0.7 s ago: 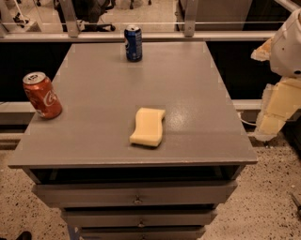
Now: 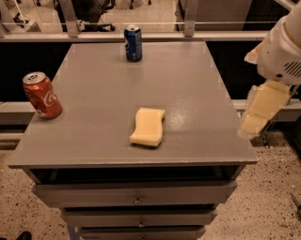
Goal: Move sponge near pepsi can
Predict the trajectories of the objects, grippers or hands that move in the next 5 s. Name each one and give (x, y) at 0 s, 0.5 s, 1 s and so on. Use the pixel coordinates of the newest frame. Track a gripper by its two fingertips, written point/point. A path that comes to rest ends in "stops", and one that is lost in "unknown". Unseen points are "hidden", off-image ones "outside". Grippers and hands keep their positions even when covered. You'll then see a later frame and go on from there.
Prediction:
yellow sponge: (148, 127) (148, 127) (148, 127) (148, 127) (148, 127) (148, 127) (148, 128) (155, 126) (165, 111) (171, 96) (168, 91)
robot gripper: (245, 135)/(246, 59) (206, 135)/(218, 69) (168, 135)/(189, 80) (150, 135)/(172, 84) (136, 138)/(159, 89) (128, 142)/(151, 97) (133, 142)/(149, 115) (141, 137)/(155, 115) (152, 120)/(165, 101) (159, 104)/(171, 85) (155, 98)/(167, 81)

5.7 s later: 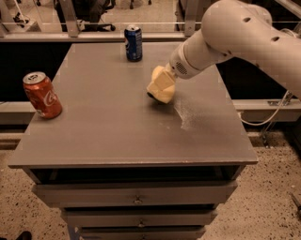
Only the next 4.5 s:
yellow sponge: (163, 85) (157, 73) (157, 64) (158, 59) (155, 58) (153, 58) stops
robot gripper: (151, 90)/(163, 76) (146, 77)/(158, 65) (147, 68)/(158, 57) (148, 63)/(158, 52) (145, 60)/(155, 50) (143, 60)/(153, 50) (141, 61)/(153, 49) (139, 62)/(154, 48) (135, 64)/(157, 41) (142, 61)/(166, 38)

